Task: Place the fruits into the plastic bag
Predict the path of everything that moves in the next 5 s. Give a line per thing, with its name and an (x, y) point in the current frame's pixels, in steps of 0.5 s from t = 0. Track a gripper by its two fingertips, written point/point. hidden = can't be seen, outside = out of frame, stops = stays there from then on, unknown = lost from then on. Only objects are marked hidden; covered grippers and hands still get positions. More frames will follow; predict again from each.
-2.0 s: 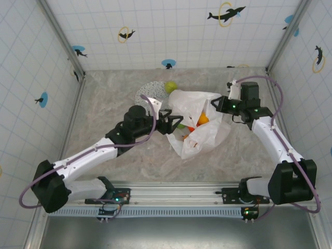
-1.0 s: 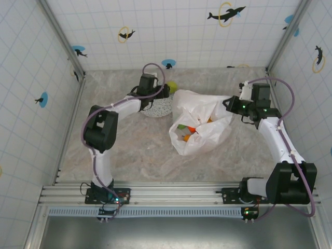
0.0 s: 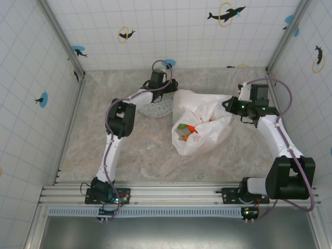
yellow-green pear: (171, 87) hidden hidden hidden (173, 108) (181, 114) (188, 119) (192, 111) (196, 108) (193, 109) (196, 114)
orange fruit: (209, 121) (209, 121) (208, 121) (206, 120) (203, 119) (202, 118) stops
red fruit: (191, 128) (191, 128) (191, 128) (190, 128) (191, 126) (193, 123) (194, 119) (192, 123) hidden (190, 124) (191, 123)
robot's left gripper: (165, 87)/(178, 84) (167, 87)/(177, 84) (161, 87)/(170, 84) (152, 88)/(161, 86) (174, 121)/(183, 125) (178, 128)/(187, 134) (185, 125)/(194, 132) (187, 110)/(197, 115) (191, 107)/(202, 112) (188, 105)/(201, 111) (182, 106)/(194, 113)
robot's right gripper: (223, 104)/(223, 104) (222, 104)/(222, 104) (222, 104)/(222, 104) (217, 104)/(217, 104) (211, 103)/(211, 103) (207, 102)/(207, 102) (205, 95)/(205, 95) (204, 96)/(204, 96) (204, 96)/(204, 96) (206, 95)/(206, 95) (207, 98)/(207, 98)

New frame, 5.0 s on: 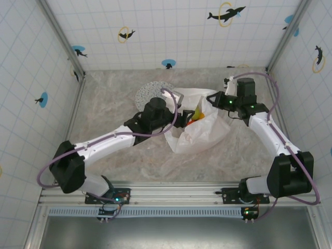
yellow-green pear: (196, 114) (196, 114) (196, 114) (196, 112) hidden hidden hidden (202, 101) stops
white plastic bag: (197, 120) (197, 120) (197, 120) (201, 114) (204, 107) (204, 105) (202, 104) (200, 105) stops
green fruit: hidden (180, 121) (180, 121) (181, 121) hidden hidden (193, 98) (192, 98) hidden hidden hidden
red fruit: (191, 123) (190, 124) (190, 124) (191, 124) hidden hidden hidden (188, 104) stops
robot's left gripper: (182, 106)/(194, 113) (157, 117)/(172, 120) (168, 133)/(174, 133) (182, 117)/(182, 117) (186, 101)/(186, 101) (188, 93)/(188, 93) (182, 93)/(183, 93) (167, 90)/(179, 91) (138, 100)/(155, 101) (112, 113)/(131, 109) (103, 122)/(121, 116)
robot's right gripper: (207, 98)/(207, 98) (209, 98)/(209, 98) (208, 99)/(208, 99) (216, 92)/(216, 92) (224, 88)/(224, 88) (225, 86)/(225, 86) (221, 90)/(221, 90) (216, 81)/(233, 85) (238, 76)/(259, 80) (250, 95)/(271, 103) (247, 114)/(266, 122)

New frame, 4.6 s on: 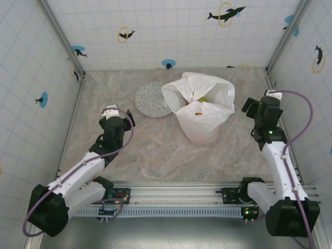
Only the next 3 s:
robot's left gripper: (109, 115)/(128, 111) (102, 123)/(120, 118) (101, 130)/(119, 126) (101, 135)/(119, 132) (98, 131)/(115, 128) stops
robot's right gripper: (250, 99)/(271, 107) (245, 118)/(264, 125) (236, 131)/(253, 137) (234, 130)/(252, 135) (233, 125)/(252, 129) stops

